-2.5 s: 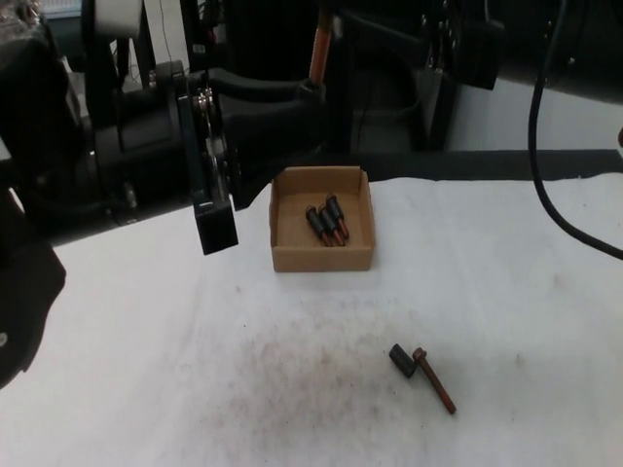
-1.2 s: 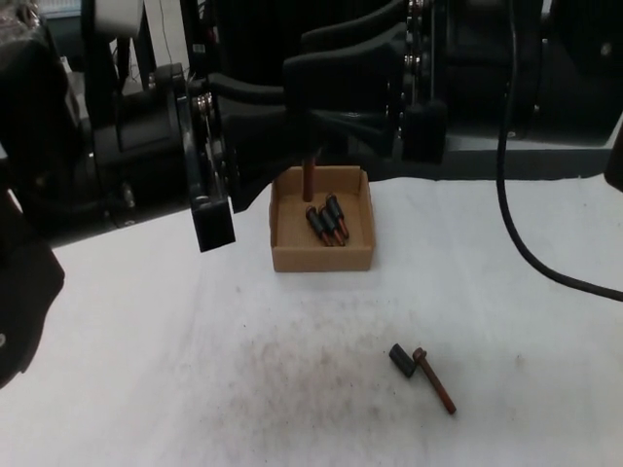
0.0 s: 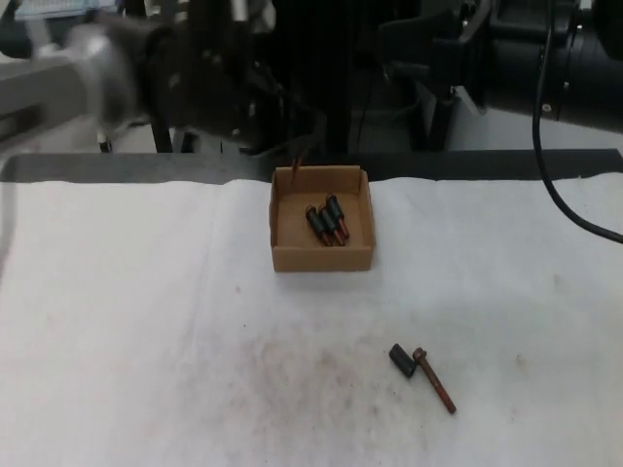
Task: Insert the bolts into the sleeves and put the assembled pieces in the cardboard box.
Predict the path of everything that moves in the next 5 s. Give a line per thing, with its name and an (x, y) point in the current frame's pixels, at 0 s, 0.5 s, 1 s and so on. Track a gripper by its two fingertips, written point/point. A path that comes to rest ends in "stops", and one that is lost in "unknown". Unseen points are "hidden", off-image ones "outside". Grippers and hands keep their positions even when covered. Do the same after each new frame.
rusty bolt: (304, 148) (304, 197) (303, 208) (304, 217) (305, 225) stops
black sleeve: (310, 132) (307, 186) (306, 199) (305, 214) (304, 226) stops
left gripper: (316, 139)/(310, 123) (313, 190)/(303, 179) (310, 193)/(296, 180) (294, 153)/(273, 133) (267, 195)/(241, 154) (234, 324)/(205, 282) (226, 326)/(194, 301) (221, 340)/(191, 314) (218, 350)/(188, 323) (216, 360)/(186, 333) (212, 360)/(184, 334)
right gripper: (380, 42)/(386, 63) (389, 43)/(395, 63) (420, 53)/(429, 68) (439, 165)/(457, 163) (452, 270)/(476, 254) (434, 333)/(457, 311) (424, 341)/(441, 309) (421, 341)/(436, 308) (418, 356)/(436, 329) (414, 372)/(437, 350) (416, 376)/(435, 359)

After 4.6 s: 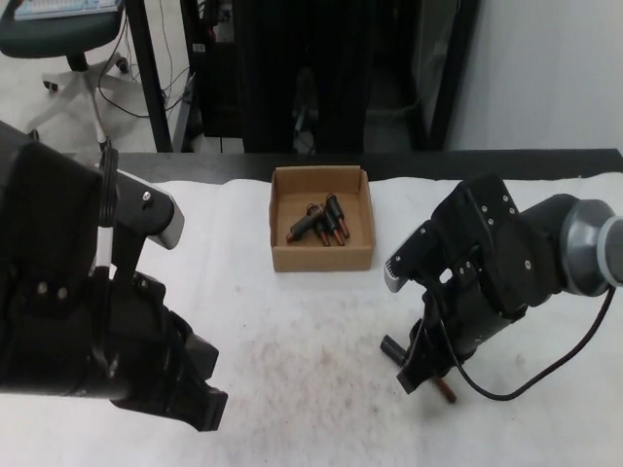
rusty bolt: (433, 375) (431, 377) (444, 334) (498, 237) (554, 198) (564, 213) (574, 228) hidden hidden hidden hidden
black sleeve: (395, 351) (392, 352) (390, 353) (390, 353) (390, 353) hidden hidden hidden hidden hidden (387, 339)
left gripper: (215, 362)/(186, 335) (211, 360)/(183, 333) (221, 352)/(191, 325) (288, 346)/(261, 312) (366, 356)/(358, 313) (381, 363)/(390, 322) (396, 370)/(422, 332) (394, 371)/(422, 336) (388, 371)/(415, 338) (382, 362)/(408, 334) (376, 352)/(401, 327)
right gripper: (414, 375)/(437, 354) (417, 376)/(434, 361) (431, 332)/(444, 318) (481, 233)/(494, 213) (534, 189)/(547, 168) (543, 200)/(557, 180) (551, 211)/(567, 193) outside outside outside outside

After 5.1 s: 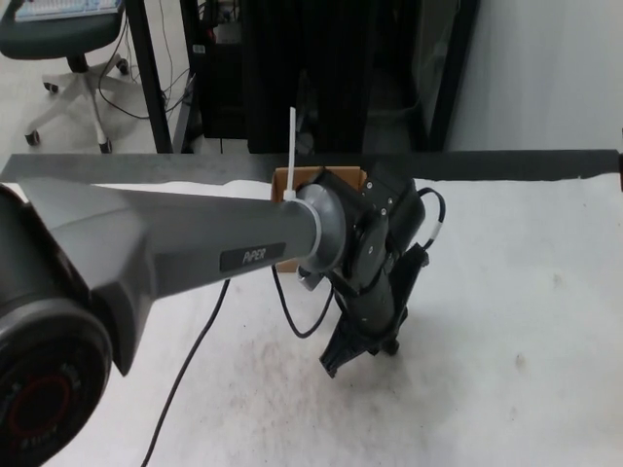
rusty bolt: hidden hidden hidden (621, 161) hidden hidden hidden hidden (621, 168) (619, 177) (619, 177)
left gripper: (375, 350)/(400, 326) (347, 341)/(365, 328) (397, 255)/(422, 232) (390, 306)/(422, 277) (381, 357)/(410, 328) (377, 362)/(402, 337) (378, 356)/(397, 340) (349, 349)/(362, 334) (283, 350)/(288, 327) (247, 365)/(256, 340) (269, 351)/(280, 328)

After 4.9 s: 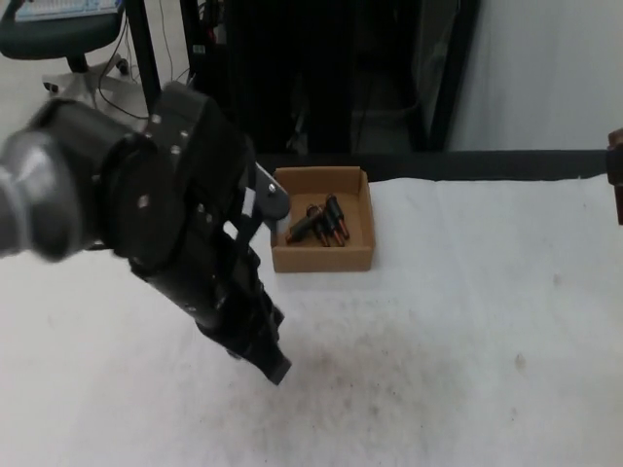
rusty bolt: (619, 177) (619, 177) (619, 177) (619, 177) (619, 177) (619, 177) (619, 185) (619, 185) (577, 92) (537, 5) hidden
black sleeve: hidden hidden hidden hidden hidden hidden hidden hidden hidden (356, 110) (356, 58)
left gripper: (268, 342)/(279, 319) (275, 385)/(283, 361) (280, 394)/(291, 363) (286, 392)/(300, 352) (291, 400)/(307, 361) (294, 403)/(311, 366) (295, 394)/(309, 371) (293, 392)/(304, 373) (329, 259)/(328, 239) (364, 124)/(351, 103) (367, 75)/(350, 52)

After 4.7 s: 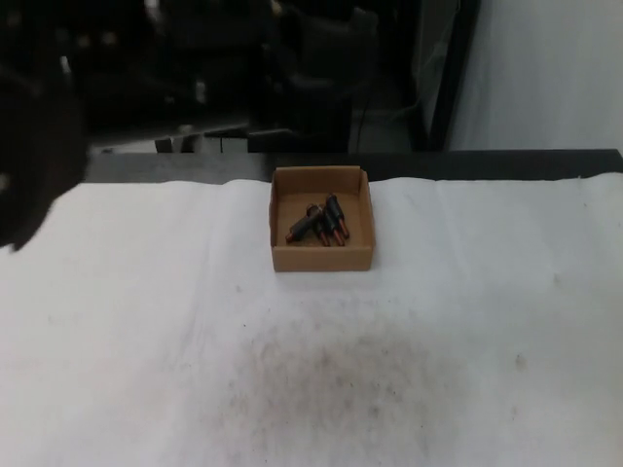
rusty bolt: hidden hidden hidden hidden (346, 0) (349, 0) (349, 2) (345, 6) hidden hidden (296, 40)
black sleeve: (363, 41) (351, 70) (344, 64) (339, 33) (339, 30) (341, 35) (342, 50) (348, 61) (341, 11) (335, 2) hidden
left gripper: (374, 58)/(356, 35) (362, 86)/(345, 64) (355, 80)/(338, 56) (351, 51)/(335, 26) (352, 50)/(335, 25) (352, 56)/(335, 30) (352, 73)/(336, 46) (359, 83)/(342, 55) (353, 25)/(335, 5) (335, 8)/(319, 0) (314, 30)/(301, 25)
right gripper: outside outside outside outside outside outside outside (337, 0)/(350, 0) (334, 0)/(348, 0) (322, 0)/(339, 0) (331, 0)/(349, 0)

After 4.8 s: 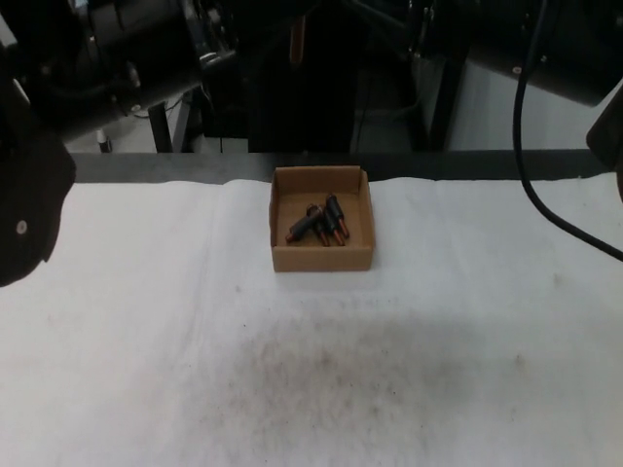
rusty bolt: (305, 225) (305, 225) (305, 225) (305, 225) (305, 225) (308, 229) (312, 234) (313, 239) hidden hidden (312, 246)
black sleeve: (304, 226) (304, 226) (304, 226) (304, 226) (303, 226) (303, 231) (305, 237) (307, 241) hidden hidden (307, 247)
rusty bolt: (299, 12) (292, 82) (297, 128) (314, 158) (314, 194) (308, 209) (305, 215) stops
black sleeve: hidden hidden (301, 113) (317, 146) (315, 189) (311, 207) (304, 214) (294, 220) stops
left gripper: (318, 0)/(305, 0) (308, 75)/(296, 63) (310, 123)/(299, 105) (323, 152)/(312, 140) (323, 189)/(306, 177) (318, 169)/(298, 151) (310, 114)/(290, 92) (301, 55)/(282, 27) (189, 228)/(173, 211) (78, 401)/(64, 394) (105, 446)/(93, 437)
right gripper: (316, 0)/(336, 0) (353, 0)/(369, 0) (380, 12)/(393, 5) (414, 39)/(427, 18) (441, 48)/(456, 26) (440, 51)/(456, 28) outside outside outside (573, 395)/(592, 386) (569, 445)/(588, 437)

